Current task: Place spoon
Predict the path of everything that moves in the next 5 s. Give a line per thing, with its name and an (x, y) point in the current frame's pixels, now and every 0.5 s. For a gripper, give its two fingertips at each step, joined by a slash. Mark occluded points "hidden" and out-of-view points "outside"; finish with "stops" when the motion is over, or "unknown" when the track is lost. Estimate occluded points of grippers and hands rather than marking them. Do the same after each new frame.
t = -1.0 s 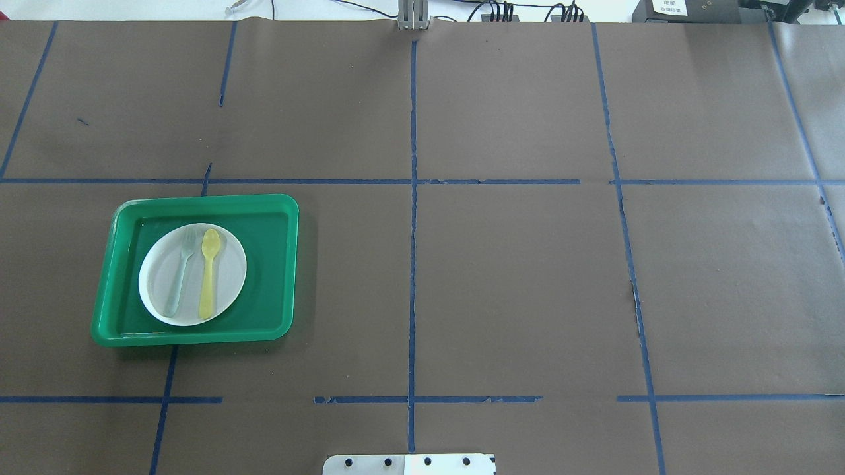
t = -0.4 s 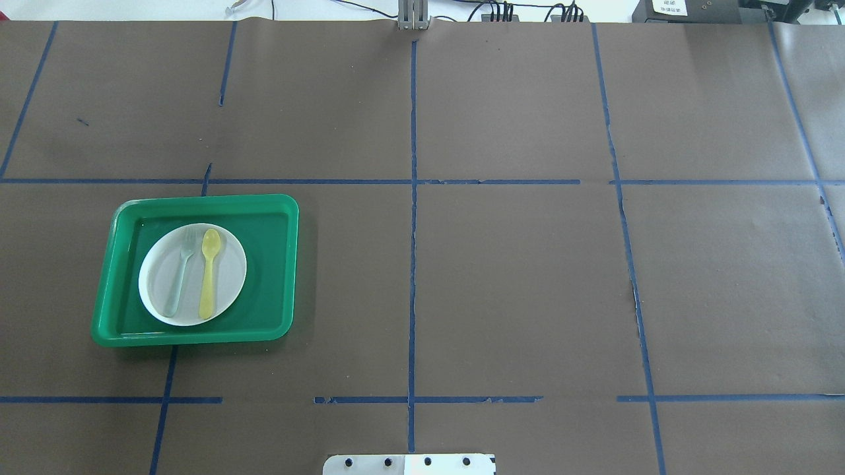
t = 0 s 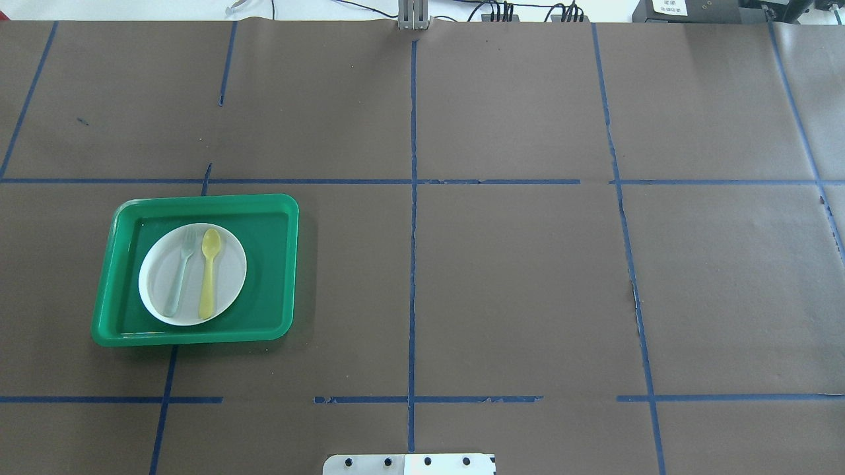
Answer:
yellow plastic spoon: (209, 272) (209, 272) (209, 272) (209, 272) (209, 272) (209, 272) (208, 268) (244, 260) (259, 259) (262, 261) (265, 263)
robot's left gripper: outside (50, 202)/(105, 203) (151, 245)/(193, 245) (190, 265)/(222, 265) (192, 274)/(220, 273) (199, 277)/(218, 276) (203, 273)/(212, 273) (241, 260)/(250, 259) (256, 266)/(266, 265) (232, 259)/(281, 254) (113, 180)/(170, 181)

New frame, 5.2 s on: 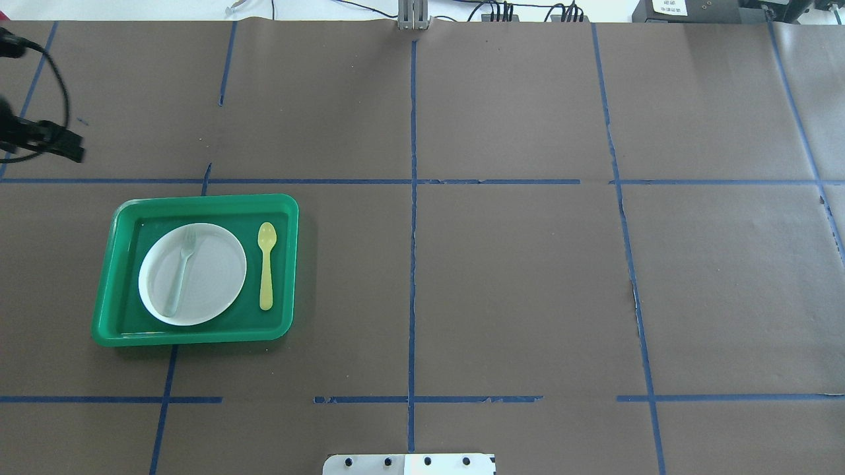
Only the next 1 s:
robot's left gripper: (18, 149)/(80, 158) outside outside

